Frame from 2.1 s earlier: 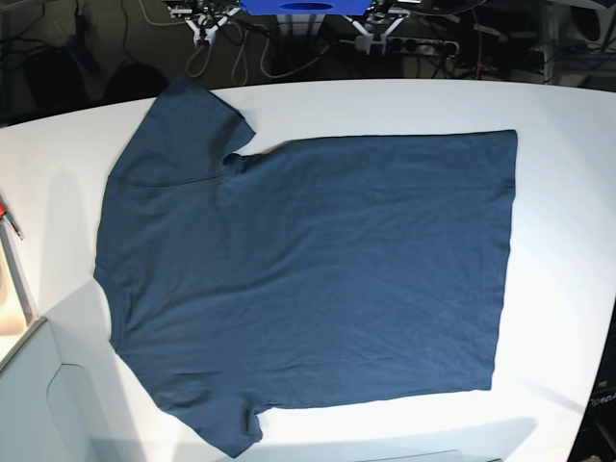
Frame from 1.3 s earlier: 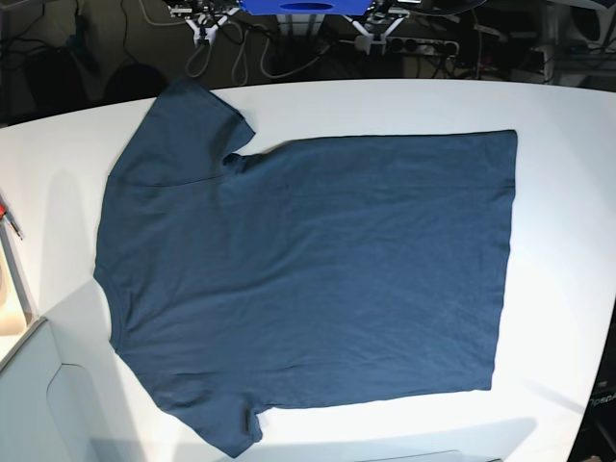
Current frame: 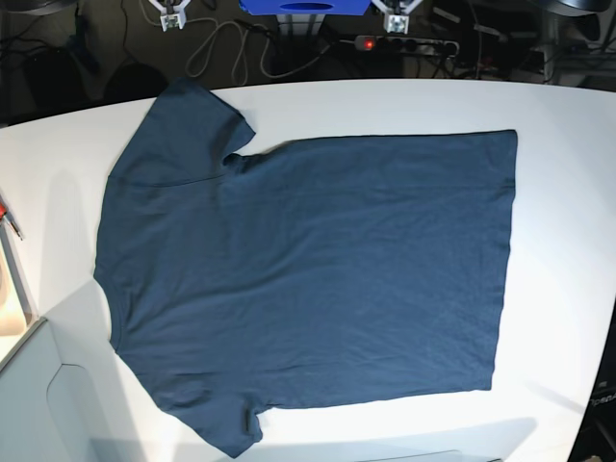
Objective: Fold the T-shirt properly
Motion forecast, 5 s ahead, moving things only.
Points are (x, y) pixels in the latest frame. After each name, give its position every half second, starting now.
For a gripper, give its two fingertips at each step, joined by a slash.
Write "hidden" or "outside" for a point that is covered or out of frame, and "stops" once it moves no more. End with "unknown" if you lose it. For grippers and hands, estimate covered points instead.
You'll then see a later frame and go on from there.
robot's left gripper: (387, 10)/(387, 10) (423, 19)/(423, 19) (462, 74)/(462, 74) (536, 124)/(515, 130) (538, 127)/(513, 140) (535, 131)/(512, 145) (512, 140)/(510, 141) (511, 140)/(511, 140) (510, 139)/(509, 139) (510, 137)/(509, 138) (527, 127)/(526, 127)
robot's right gripper: (181, 5)/(180, 5) (137, 33)/(136, 33) (138, 83)/(137, 83) (162, 99)/(127, 107) (162, 101)/(127, 109) (162, 101)/(127, 109) (162, 101)/(127, 109) (162, 122)/(127, 130) (164, 127)/(131, 132) (156, 124)/(155, 124) (142, 134)/(141, 135)

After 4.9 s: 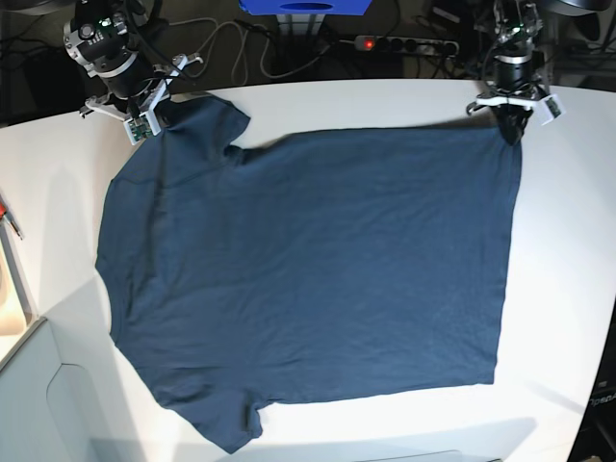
dark blue T-shirt: (297, 264) (299, 240) (297, 242) (297, 269) (298, 284) (299, 289) stops
robot's left gripper: (522, 134)/(521, 134) (526, 106)/(525, 106) (531, 124)/(530, 124) (535, 172)/(534, 172) (537, 203)/(536, 203) (543, 236)/(542, 237) (544, 253)/(543, 253) (542, 261)/(541, 262) (536, 258)/(535, 259) (530, 270)/(519, 276) (555, 219)/(540, 230)
robot's right gripper: (154, 133)/(153, 134) (136, 104)/(135, 105) (136, 128)/(134, 128) (125, 211)/(124, 212) (124, 268)/(123, 268) (135, 276)/(134, 276) (135, 279)/(134, 280) (135, 295)/(134, 296) (138, 300)/(137, 300) (163, 296)/(137, 305) (142, 281)/(114, 290)

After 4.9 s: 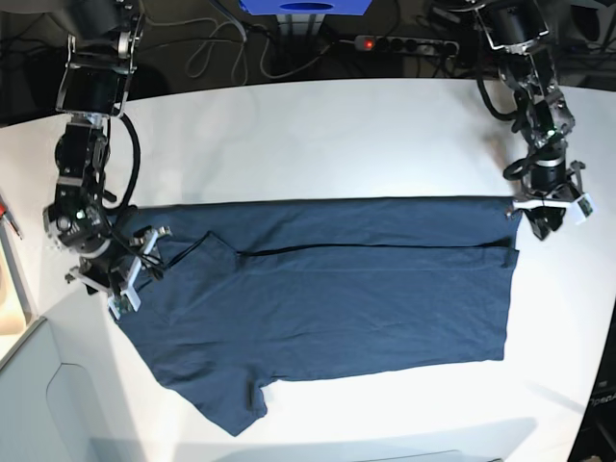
dark blue T-shirt: (299, 294) (299, 294) (299, 294) (299, 293) (299, 292) (299, 299) (301, 291) (302, 241) (297, 205) (295, 197) (295, 196)
robot's left gripper: (563, 232)/(552, 239) (545, 207)/(524, 222) (523, 210)/(514, 216) (518, 211)/(517, 212) (519, 197)/(517, 198) (535, 251)/(534, 252) (545, 228)/(543, 229) (540, 165)/(538, 166) (533, 120)/(531, 121) (528, 104)/(524, 106) (581, 119)/(559, 134)
robot's right gripper: (149, 287)/(121, 297) (142, 280)/(113, 290) (109, 266)/(81, 269) (106, 239)/(80, 241) (99, 224)/(96, 225) (83, 315)/(80, 316) (75, 264)/(71, 265) (89, 198)/(85, 200) (85, 145)/(81, 146) (88, 143)/(80, 146) (70, 172)/(38, 183)

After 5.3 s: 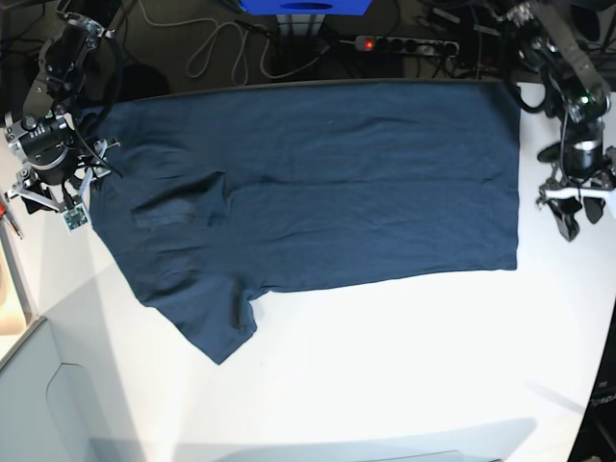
dark blue T-shirt: (295, 196) (295, 196) (295, 196) (295, 196) (295, 196) (295, 196) (296, 194) (295, 182) (296, 164) (292, 158) (292, 158)
robot's left gripper: (602, 213)/(582, 229) (541, 259)/(519, 269) (521, 274)/(511, 278) (517, 269)/(516, 269) (517, 265)/(516, 266) (523, 279)/(521, 279) (538, 275)/(536, 275) (539, 251)/(538, 252) (549, 230)/(548, 231) (530, 200)/(529, 200) (537, 192)/(519, 201)
robot's right gripper: (86, 199)/(53, 211) (88, 208)/(55, 221) (86, 228)/(54, 240) (154, 304)/(126, 313) (159, 312)/(132, 314) (153, 305)/(151, 305) (140, 307)/(138, 307) (132, 291)/(130, 292) (116, 252)/(115, 252) (112, 240)/(110, 240) (123, 246)/(91, 256)

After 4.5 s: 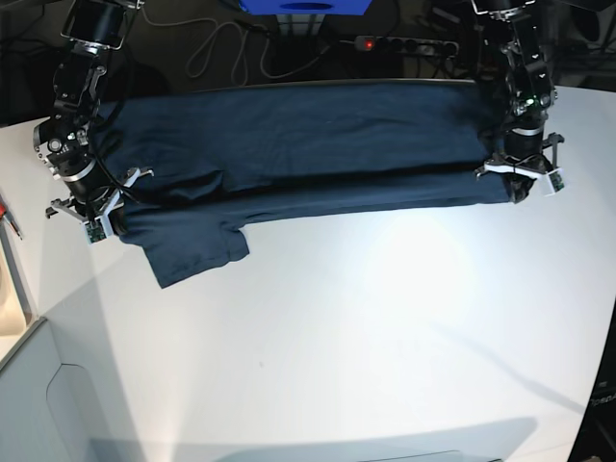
robot's left gripper: (530, 200)/(529, 200) (537, 192)/(519, 201) (529, 188)/(523, 191) (531, 195)/(530, 196) (531, 194)/(530, 195) (531, 194)/(530, 194) (533, 195)/(532, 196) (551, 199)/(550, 199) (543, 182)/(542, 182) (542, 180)/(541, 181) (538, 173)/(536, 173)
robot's right gripper: (112, 240)/(110, 240) (123, 246)/(91, 256) (125, 255)/(92, 265) (158, 279)/(128, 291) (166, 266)/(145, 272) (135, 268)/(134, 268) (134, 214)/(133, 215) (114, 203)/(113, 204) (133, 161)/(132, 162) (136, 168)/(134, 169) (127, 159)/(125, 160)

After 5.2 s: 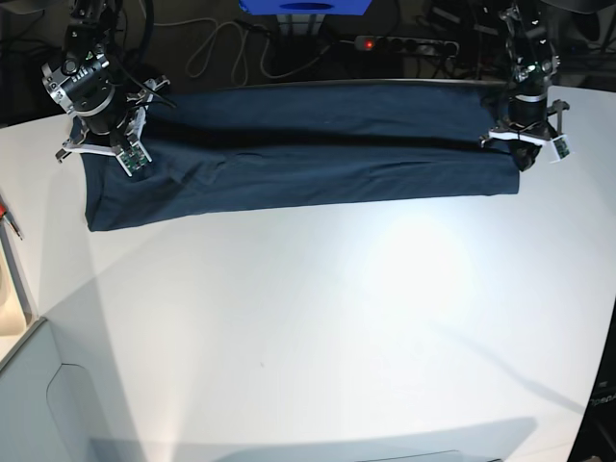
dark blue T-shirt: (292, 148) (292, 148) (292, 148) (292, 148) (292, 148) (291, 148) (291, 149) (286, 149) (265, 151) (243, 154) (231, 156)
robot's left gripper: (536, 168)/(535, 169) (542, 159)/(526, 167) (546, 156)/(525, 165) (539, 132)/(519, 141) (550, 146)/(526, 154) (537, 122)/(516, 131) (524, 125)/(505, 132) (517, 137)/(514, 138) (424, 175)/(421, 175) (315, 160)/(312, 159) (270, 171)/(267, 169)
robot's right gripper: (127, 159)/(125, 160) (142, 154)/(109, 174) (162, 161)/(128, 179) (161, 159)/(128, 177) (160, 164)/(128, 182) (160, 164)/(128, 182) (160, 164)/(128, 182) (161, 164)/(128, 182) (164, 160)/(132, 177) stops

